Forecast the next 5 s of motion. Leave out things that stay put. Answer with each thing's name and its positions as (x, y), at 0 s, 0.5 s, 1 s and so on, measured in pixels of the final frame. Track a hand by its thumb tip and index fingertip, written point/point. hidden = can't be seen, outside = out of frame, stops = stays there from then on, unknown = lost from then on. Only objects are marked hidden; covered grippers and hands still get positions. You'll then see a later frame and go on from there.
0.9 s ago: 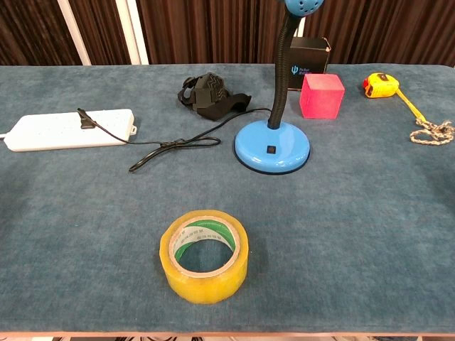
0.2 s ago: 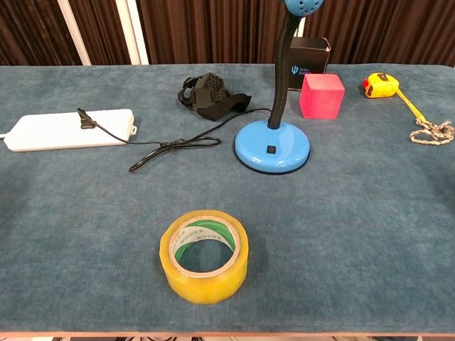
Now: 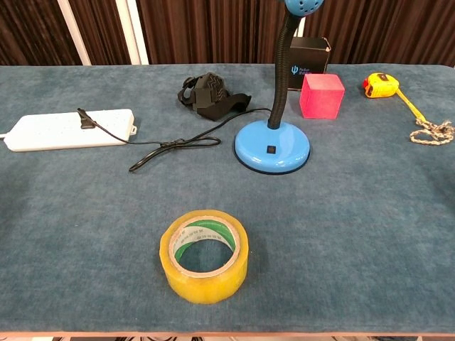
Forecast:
right robot hand: outside outside (454, 124)/(420, 99) (361, 152)/(321, 131) (323, 153)/(289, 135) (304, 156)/(273, 139) (302, 158)/(272, 142) (300, 163)/(270, 148) (297, 171)/(267, 152) (296, 175)/(266, 155) (339, 158)/(307, 122)

